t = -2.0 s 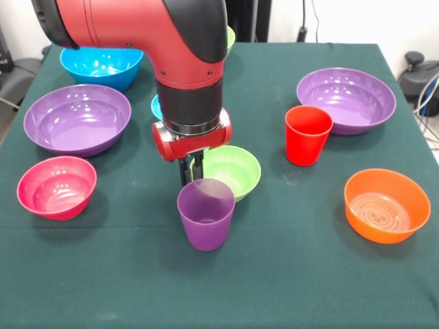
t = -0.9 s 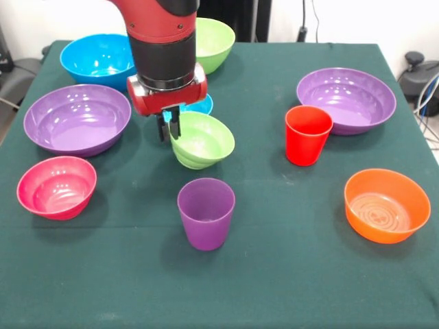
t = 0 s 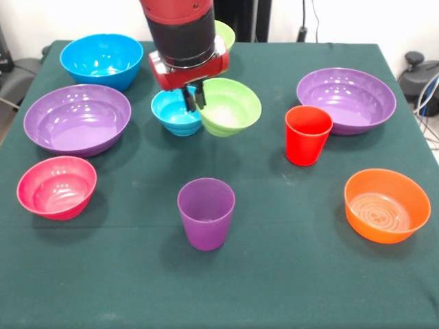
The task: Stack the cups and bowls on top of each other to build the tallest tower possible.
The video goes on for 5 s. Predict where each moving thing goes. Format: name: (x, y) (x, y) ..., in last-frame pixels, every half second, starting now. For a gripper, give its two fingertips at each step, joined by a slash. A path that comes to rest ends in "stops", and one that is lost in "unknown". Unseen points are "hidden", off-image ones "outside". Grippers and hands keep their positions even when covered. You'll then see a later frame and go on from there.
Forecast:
small green bowl: (228, 107) (250, 99) (265, 110) (266, 127) (274, 148) (280, 159) (258, 155) (226, 156) (210, 164) (197, 169) (183, 170)
gripper: (197, 110)/(197, 110) (218, 101)/(218, 101) (235, 111)/(235, 111) (233, 135)/(233, 135) (236, 158)/(236, 158) (244, 171)/(244, 171) (222, 166)/(222, 166) (187, 163)/(187, 163) (169, 169)/(169, 169) (153, 175)/(153, 175) (141, 175)/(141, 175)

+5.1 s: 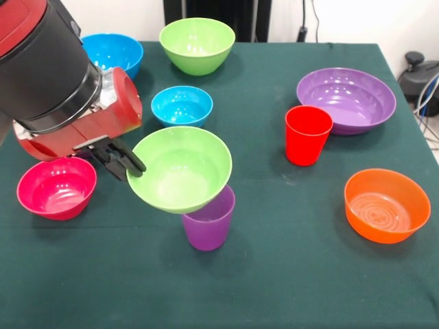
small green bowl: (180, 169) (183, 168) (201, 172) (218, 169) (225, 167) (216, 166) (204, 167) (204, 175) (215, 182) (223, 178) (225, 175)
gripper: (136, 174)/(136, 174) (142, 174)/(142, 174) (161, 178)/(161, 178) (177, 176)/(177, 176) (187, 175)/(187, 175) (177, 173)/(177, 173) (164, 173)/(164, 173) (163, 182)/(163, 182) (175, 188)/(175, 188) (184, 184)/(184, 184) (187, 182)/(187, 182)

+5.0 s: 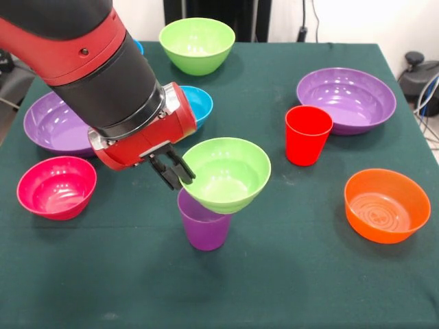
small green bowl: (225, 175) (224, 175) (214, 182) (199, 187) (186, 187) (199, 180) (212, 178) (214, 178) (213, 178) (212, 180) (209, 181)
gripper: (187, 182)/(187, 182) (186, 182)/(186, 182) (176, 188)/(176, 188) (157, 194)/(157, 194) (147, 191)/(147, 191) (163, 187)/(163, 187) (177, 184)/(177, 184) stops

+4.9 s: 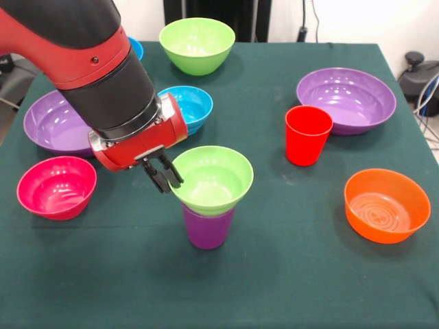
gripper: (176, 186)/(176, 186) (184, 182)/(164, 192) (188, 180)/(159, 194) (186, 179)/(156, 192) (171, 162)/(138, 176) (156, 109)/(117, 125) (195, 38)/(155, 54) (277, 10)/(241, 21) (358, 29)/(326, 38) (360, 53)/(331, 59) (309, 83)/(282, 89)

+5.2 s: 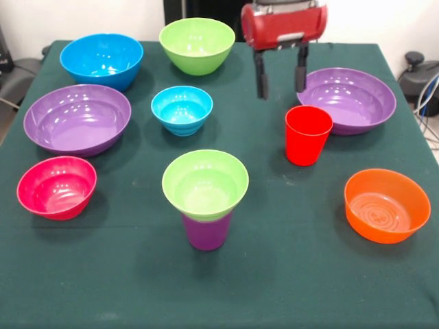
gripper: (303, 88)/(276, 93) (282, 112)/(257, 117) (284, 122)/(262, 126) (276, 119)/(254, 123) (254, 112)/(230, 114) (241, 99)/(215, 100) (263, 87)/(236, 89) (300, 87)/(275, 90) (307, 91)/(283, 94) (298, 95)/(274, 99) (292, 99)/(268, 102)

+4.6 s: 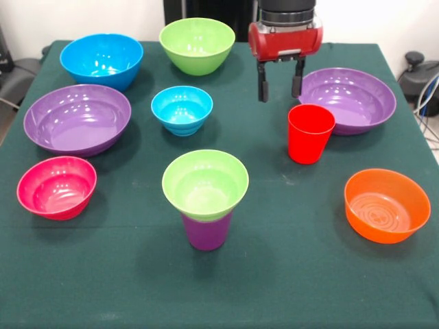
gripper: (296, 96)/(272, 99) (292, 99)/(268, 102) (294, 99)/(270, 102) (297, 99)/(273, 102) (299, 104)/(273, 107) (301, 109)/(274, 112) (305, 112)/(278, 115) (314, 113)/(288, 116) (312, 117)/(287, 120) (304, 119)/(279, 122) (299, 120)/(286, 122)

